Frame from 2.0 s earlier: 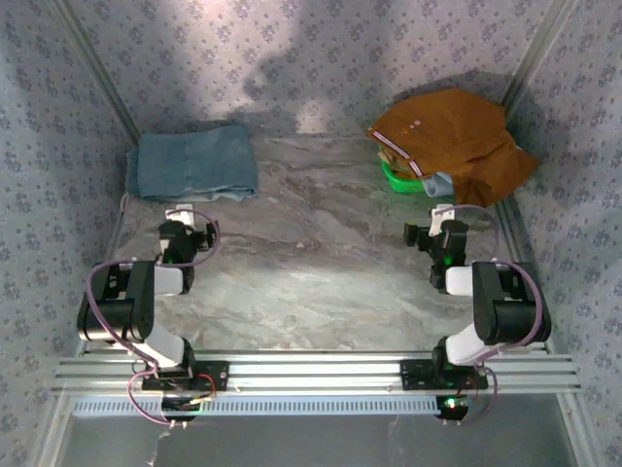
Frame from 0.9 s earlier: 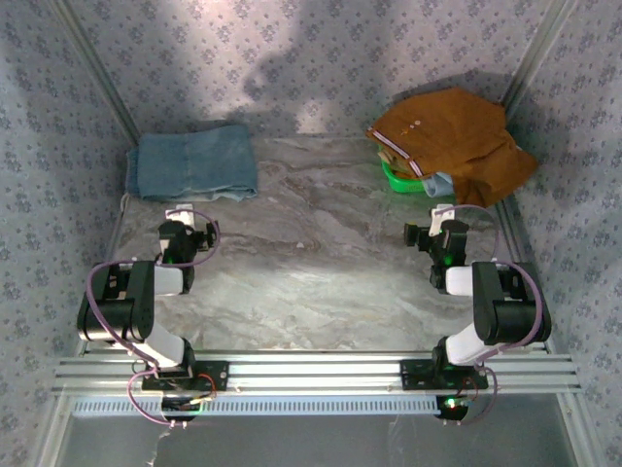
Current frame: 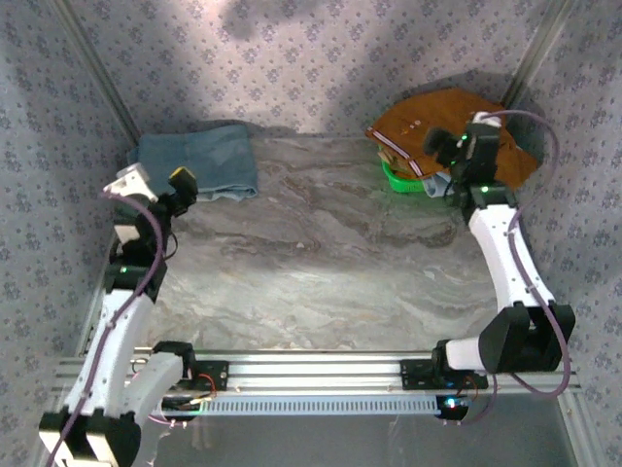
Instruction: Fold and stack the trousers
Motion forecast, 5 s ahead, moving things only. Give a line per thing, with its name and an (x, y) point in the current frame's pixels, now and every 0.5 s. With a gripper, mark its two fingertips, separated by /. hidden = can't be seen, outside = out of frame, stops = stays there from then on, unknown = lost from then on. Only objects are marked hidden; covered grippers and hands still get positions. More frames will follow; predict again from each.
brown trousers: (454, 143) (454, 143) (454, 142) (422, 141) (368, 191) (360, 201) (364, 201) (358, 201) (333, 202) (307, 203) (299, 208)
green plastic basket: (442, 156) (442, 156) (442, 156) (434, 161) (383, 208) (374, 216) (375, 214) (381, 207) (394, 197) (408, 188) (413, 184)
light blue trousers: (451, 156) (451, 156) (451, 156) (445, 160) (384, 213) (374, 221) (378, 218) (385, 210) (402, 195) (418, 179) (423, 173)
robot's left gripper: (147, 190)/(180, 172) (171, 233)/(194, 211) (180, 235)/(203, 214) (180, 226)/(203, 206) (167, 221)/(190, 201) (181, 230)/(204, 211) (185, 237)/(208, 218) (187, 235)/(210, 217) (198, 228)/(220, 212) (185, 232)/(210, 214) (167, 238)/(192, 215)
robot's right gripper: (437, 135)/(469, 150) (441, 152)/(464, 175) (453, 152)/(454, 152) (415, 130)/(416, 131) (320, 187)/(321, 187) (332, 191)/(367, 188) (356, 207)/(394, 202) (377, 200)/(378, 200) (395, 135)/(398, 135) (264, 171)/(268, 168) (331, 196)/(368, 191)

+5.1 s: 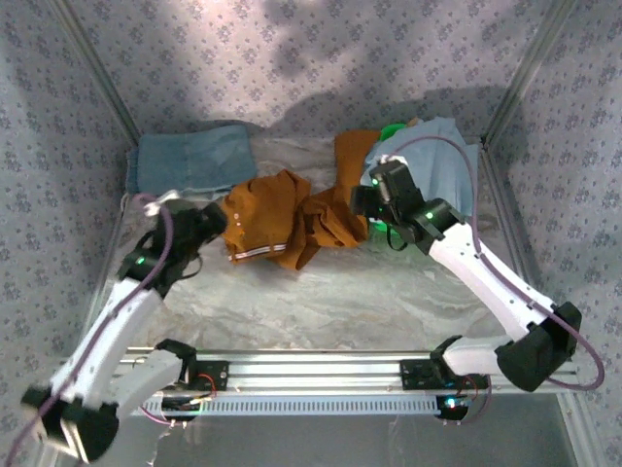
brown trousers: (299, 210) (297, 212) (293, 217) (288, 228) (286, 235) (286, 235) (286, 235) (285, 235) (285, 236) (292, 247) (303, 259)
green plastic basket: (413, 184) (420, 181) (436, 174) (450, 172) (459, 171) stops
light blue trousers: (423, 173) (427, 171) (438, 164) (451, 160) (460, 158) stops
robot's left gripper: (188, 232)/(215, 213) (259, 228)/(289, 218) (239, 254)/(263, 239) (189, 288)/(211, 266) (195, 270)/(229, 254) (224, 274)/(236, 272) (218, 250)/(218, 250) (215, 260)/(241, 257) (220, 262)/(222, 262) (213, 253)/(215, 252) (219, 246)/(221, 247)
robot's right gripper: (356, 196)/(388, 198) (353, 209)/(354, 209) (391, 214)/(391, 214) (443, 212)/(443, 212) (372, 200)/(398, 206) (351, 261)/(366, 266) (357, 246)/(357, 246) (339, 260)/(359, 268) (348, 260)/(348, 261) (367, 245)/(368, 245) (405, 216)/(405, 216)

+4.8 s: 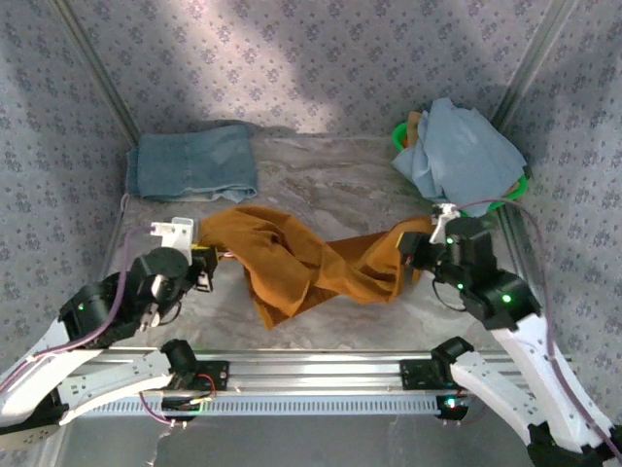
brown trousers: (302, 261) (305, 256) (282, 240) (268, 240) (268, 240) (268, 240) (266, 242) (290, 248) (324, 232) stops
robot's left gripper: (212, 247)/(214, 247) (174, 231)/(176, 230) (152, 250)/(171, 228) (203, 234)/(221, 228) (218, 262)/(234, 260) (211, 255)/(216, 254) (203, 245)/(203, 245) (246, 247)/(246, 247) (271, 221)/(271, 221) (250, 214)/(253, 211) (194, 202)/(233, 198)
robot's right gripper: (399, 238)/(400, 238) (386, 168)/(386, 168) (350, 152)/(371, 158) (343, 232)/(365, 233) (342, 241)/(364, 242) (356, 260)/(382, 265) (386, 265)/(386, 265) (420, 252)/(420, 252) (415, 243)/(415, 243) (382, 232)/(388, 234) (358, 231)/(373, 234)

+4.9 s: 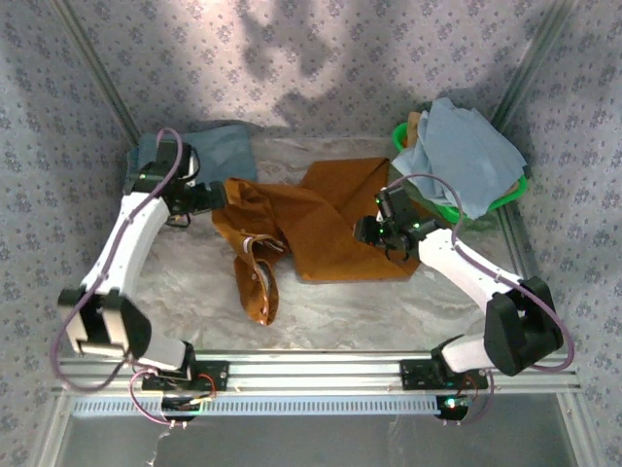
brown trousers: (322, 228) (322, 228) (322, 228) (308, 231) (286, 238) (274, 243) (268, 245) (268, 245) (268, 243) (266, 245) (260, 245)
robot's left gripper: (184, 211)/(220, 201) (279, 218)/(302, 241) (267, 233)/(278, 248) (244, 222)/(244, 222) (97, 261)/(121, 234) (201, 263)/(231, 243) (204, 307)/(227, 288) (183, 289)/(183, 289) (183, 276)/(183, 275) (193, 257)/(193, 257) (220, 267)/(220, 267)
robot's right gripper: (359, 231)/(372, 234) (363, 232)/(381, 236) (367, 238)/(386, 242) (369, 239)/(386, 244) (359, 243)/(377, 247) (361, 245)/(386, 250) (378, 262)/(399, 268) (394, 254)/(395, 254) (404, 233)/(404, 233) (403, 205)/(403, 205) (376, 189)/(377, 189)

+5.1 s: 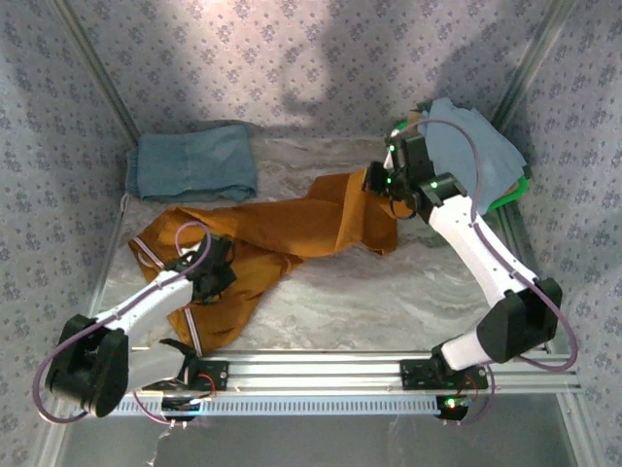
brown trousers: (258, 245) (259, 238) (259, 240) (259, 240) (259, 233) (266, 234) (282, 242) (297, 254) (301, 264) stops
robot's left gripper: (221, 280)/(221, 280) (219, 279)/(219, 279) (212, 292)/(238, 274) (231, 306)/(262, 298) (234, 286)/(234, 286) (197, 266)/(197, 266) (178, 266)/(178, 266) (179, 280)/(197, 269) (186, 267)/(213, 248) (202, 277)/(231, 258) (194, 270)/(221, 247)
robot's right gripper: (369, 176)/(369, 176) (350, 103)/(371, 113) (348, 184)/(373, 184) (369, 255)/(393, 251) (389, 237)/(389, 237) (440, 187)/(440, 187) (499, 216)/(499, 216) (519, 238)/(518, 247) (489, 212)/(495, 239) (356, 276)/(382, 278) (315, 306)/(332, 289)

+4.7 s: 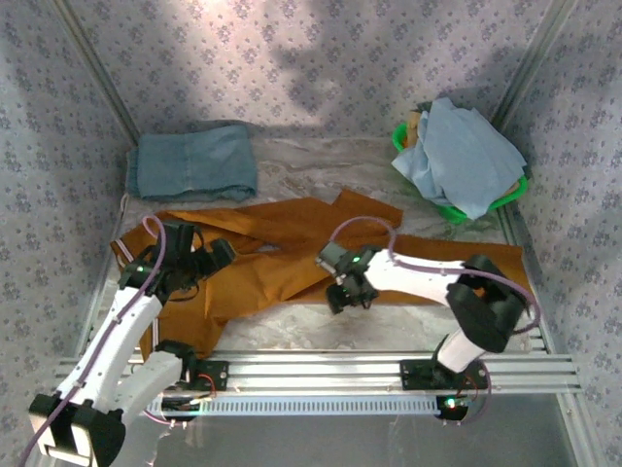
brown trousers: (302, 265) (302, 265) (301, 270) (300, 275) (300, 278) (300, 280) (297, 279) stops
robot's left gripper: (198, 275)/(227, 254) (195, 268)/(220, 245) (188, 266)/(213, 242) (193, 280)/(214, 253) (191, 313)/(207, 281) (167, 310)/(174, 276) (149, 294)/(157, 263) (150, 260)/(166, 228) (186, 247)/(211, 223) (268, 215)/(295, 204) (271, 244)/(292, 238)
robot's right gripper: (338, 304)/(361, 295) (316, 300)/(324, 290) (323, 311)/(324, 310) (336, 328)/(337, 327) (336, 342)/(352, 324) (362, 252)/(386, 252) (377, 247)/(400, 254) (368, 240)/(382, 243) (366, 221)/(372, 222) (371, 227)/(394, 232) (380, 228)/(403, 234)

